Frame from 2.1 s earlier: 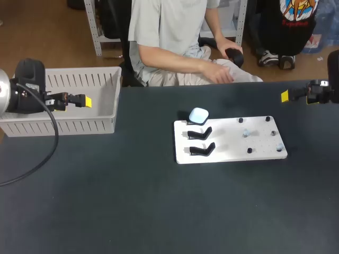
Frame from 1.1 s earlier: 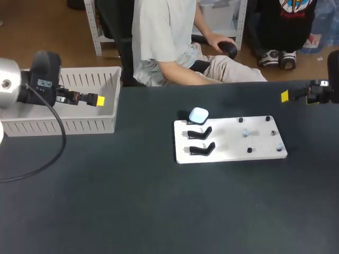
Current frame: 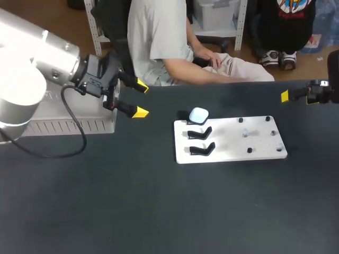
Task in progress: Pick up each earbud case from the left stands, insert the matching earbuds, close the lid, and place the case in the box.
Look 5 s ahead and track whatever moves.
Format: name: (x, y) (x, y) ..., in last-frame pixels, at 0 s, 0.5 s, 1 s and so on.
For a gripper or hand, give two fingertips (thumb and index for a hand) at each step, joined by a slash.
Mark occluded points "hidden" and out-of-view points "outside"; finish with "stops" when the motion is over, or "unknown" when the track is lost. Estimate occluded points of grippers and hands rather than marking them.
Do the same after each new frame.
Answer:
light blue earbud case: (199, 115) (199, 115) (199, 115) (199, 115) (199, 115) (199, 115) (199, 115) (199, 115) (199, 115) (199, 114) (194, 105)
hand on the left: outside outside (201, 83)/(198, 87) (165, 84)/(162, 88) (158, 80)/(155, 87) (158, 81)/(155, 87) (158, 81)/(154, 87) (157, 81)/(153, 87) (167, 71)/(162, 76) (213, 33)/(215, 39) (252, 44)/(255, 50)
hand on the right: (213, 65)/(219, 67) (208, 62)/(215, 64) (217, 67)/(222, 66) (206, 52)/(211, 52) outside outside outside outside outside (238, 26)/(244, 31) (271, 43)/(279, 44)
robot's left gripper: (146, 90)/(146, 112) (165, 103)/(164, 122) (180, 109)/(180, 121) (187, 111)/(187, 122) (192, 112)/(192, 122) (195, 112)/(196, 121) (196, 113)/(197, 121) (197, 114)/(197, 120) (197, 114)/(197, 120) (198, 116)/(198, 121) (193, 106)/(193, 111)

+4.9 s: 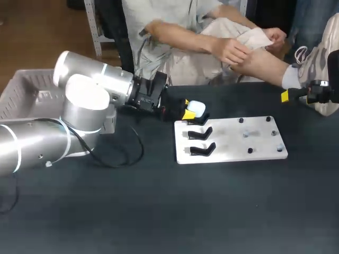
light blue earbud case: (196, 109) (189, 98) (186, 99) (187, 100) (193, 101) (200, 103) (207, 105) (209, 106) stops
hand on the left: (247, 48)/(251, 53) (252, 36)/(255, 43) (233, 31)/(242, 39) (229, 26)/(245, 34) outside outside outside outside outside outside outside
hand on the right: (272, 41)/(282, 42) (269, 46)/(274, 50) outside outside outside outside outside outside outside outside outside
robot's left gripper: (195, 109)/(195, 114) (187, 98)/(187, 103) (186, 99)/(185, 105) (184, 100)/(185, 106) (187, 100)/(187, 106) (201, 103)/(201, 109) (208, 106)/(208, 112) (210, 106)/(211, 112) stops
robot's right gripper: (284, 99)/(308, 101) (284, 99)/(308, 101) (284, 99)/(308, 101) (284, 99)/(308, 101) (277, 104)/(300, 103) (254, 115)/(276, 111) (229, 121)/(252, 114) (222, 118)/(245, 112) (216, 114)/(240, 108) (214, 112)/(238, 107) (216, 106)/(240, 103)

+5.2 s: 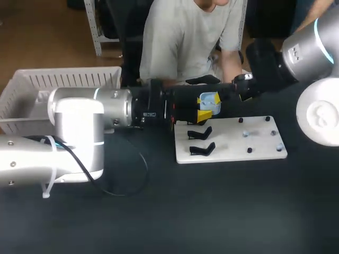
light blue earbud: (280, 147) (280, 147) (280, 147) (280, 147) (280, 147) (280, 146) (280, 146) (281, 145) (274, 139) (255, 127) (236, 114)
hand on the left: outside outside (203, 54)/(203, 29) (205, 54)/(206, 32) (209, 53)/(210, 39) (209, 53)/(211, 45) (195, 54)/(196, 51) (181, 54)/(181, 56) (179, 53)/(178, 59) (194, 50)/(193, 57) (209, 47)/(207, 55)
hand on the right: outside outside outside outside outside (202, 78)/(209, 82) (203, 59)/(208, 70) (205, 39)/(208, 58) (206, 28)/(208, 51) outside outside
robot's right gripper: (218, 102)/(242, 99) (241, 105)/(267, 100) (271, 129)/(302, 119) (280, 145)/(305, 136) (279, 150)/(296, 144) (276, 148)/(291, 144) (277, 150)/(289, 146) (280, 149)/(285, 148) (279, 143)/(285, 141) (268, 131)/(274, 130) (234, 114)/(241, 113)

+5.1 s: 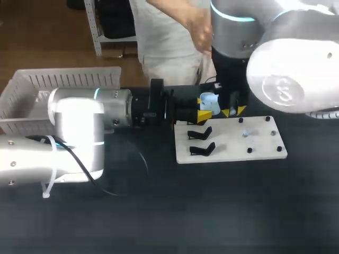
light blue earbud: (233, 112) (233, 112) (228, 105) (223, 102) (220, 99) (219, 96) (216, 95) (213, 96) stops
hand on the left: (212, 47)/(210, 55) (213, 47)/(212, 54) (172, 61)/(173, 69) (180, 64)/(185, 74) (183, 66)/(185, 75) (193, 56)/(192, 66) (202, 55)/(202, 68) (203, 65)/(202, 78) (174, 63)/(176, 73) (151, 58)/(152, 66) (148, 57)/(149, 65)
robot's right gripper: (231, 113)/(237, 112) (229, 114)/(236, 112) (229, 107)/(236, 108) (220, 101)/(227, 102) (222, 98)/(227, 100) (220, 96)/(225, 98) (215, 98)/(221, 100) (215, 97)/(220, 99) stops

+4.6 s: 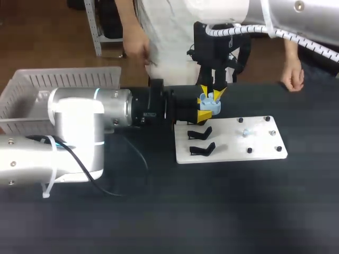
light blue earbud: (211, 96) (211, 96) (212, 97) (213, 97) (213, 99) (213, 101) stops
hand on the left: (148, 57)/(148, 65) (148, 57)/(149, 66) (131, 57)/(130, 66) (130, 59)/(131, 67) (135, 61)/(136, 69) (125, 61)/(128, 68) (118, 60)/(122, 67) (121, 62)/(124, 69) (120, 62)/(122, 69) stops
robot's right gripper: (212, 98)/(217, 100) (213, 98)/(218, 100) (213, 99)/(218, 101) (214, 99)/(219, 101) (214, 102)/(219, 104) (212, 103)/(219, 106) (209, 99)/(220, 103) (207, 102)/(219, 107) (212, 104)/(225, 109) (216, 97)/(232, 102) (240, 107)/(256, 108)

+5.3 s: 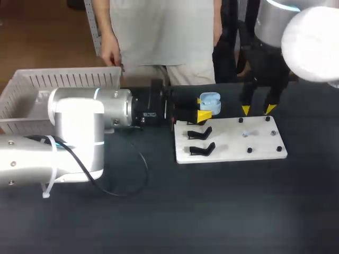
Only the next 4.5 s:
light blue earbud: (246, 133) (246, 133) (246, 133) (246, 133) (246, 133) (246, 133) (246, 132) (252, 119) (261, 104) (239, 101)
hand on the left: (118, 62)/(121, 68) (115, 61)/(119, 67) (139, 62)/(143, 71) (219, 55)/(205, 92) (175, 69)/(169, 75) (164, 70)/(161, 76) (167, 72)/(164, 77) (164, 73)/(159, 78) (159, 75)/(153, 79) (156, 71)/(152, 77)
hand on the right: (216, 40)/(214, 47) (215, 41)/(212, 48) (222, 36)/(221, 42) outside (246, 32)/(244, 38) (248, 34)/(245, 41) (249, 34)/(247, 41) (250, 35)/(248, 42) (252, 36)/(249, 43) outside
robot's right gripper: (249, 113)/(265, 112) (250, 125)/(265, 125) (243, 130)/(256, 132) (242, 130)/(254, 133) (244, 133)/(253, 135) (244, 134)/(253, 136) (245, 134)/(250, 135) (248, 125)/(254, 127) (259, 106)/(265, 108) (237, 103)/(243, 104)

